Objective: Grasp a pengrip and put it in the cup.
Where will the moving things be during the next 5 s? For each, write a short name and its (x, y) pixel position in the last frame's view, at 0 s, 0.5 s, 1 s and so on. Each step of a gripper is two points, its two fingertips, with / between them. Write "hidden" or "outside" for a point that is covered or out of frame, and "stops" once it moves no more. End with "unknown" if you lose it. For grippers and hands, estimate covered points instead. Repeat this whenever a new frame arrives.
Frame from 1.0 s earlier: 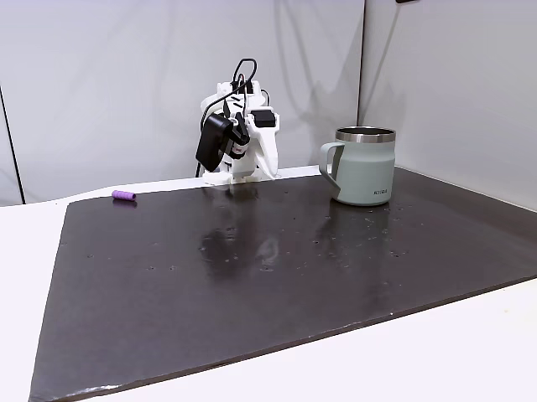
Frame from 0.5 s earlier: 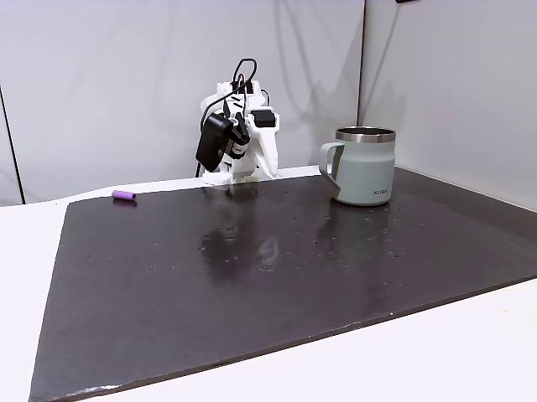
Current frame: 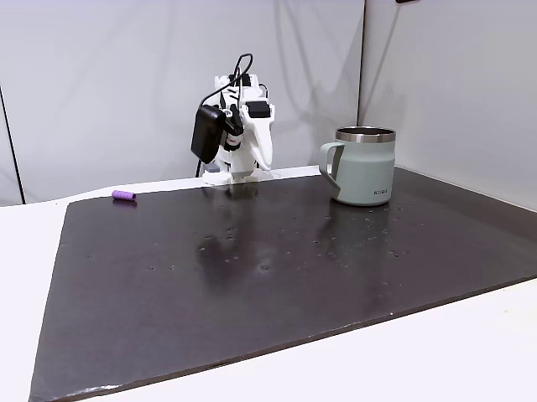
purple pen grip: (124, 195) (124, 195) (124, 195) (124, 195) (124, 195) (124, 195) (124, 195) (125, 195) (131, 192) (142, 164) (224, 115)
white robot gripper: (268, 168)/(266, 170) (221, 145)/(221, 146) (173, 122)/(175, 121) (142, 129)/(144, 128) (117, 151)/(136, 147) (110, 173)/(133, 166) (115, 195)/(135, 186) (118, 203)/(133, 194) (128, 195)/(133, 193) (140, 168)/(145, 164) (224, 116)/(225, 114)

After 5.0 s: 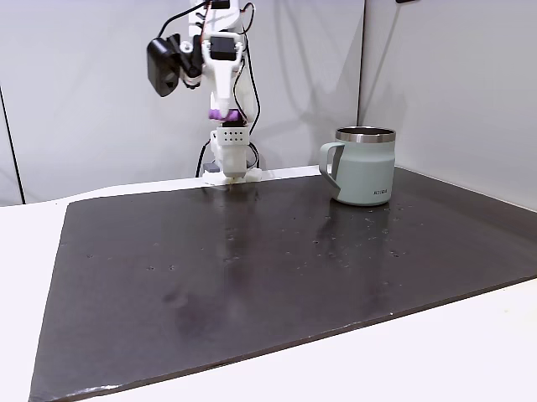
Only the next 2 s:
purple pen grip: (224, 115) (298, 105) (352, 95) (370, 101) hidden
white robot gripper: (224, 116)/(225, 114) (301, 106)/(296, 106) (357, 95)/(349, 98) (375, 102)/(368, 105) (395, 88)/(370, 107)

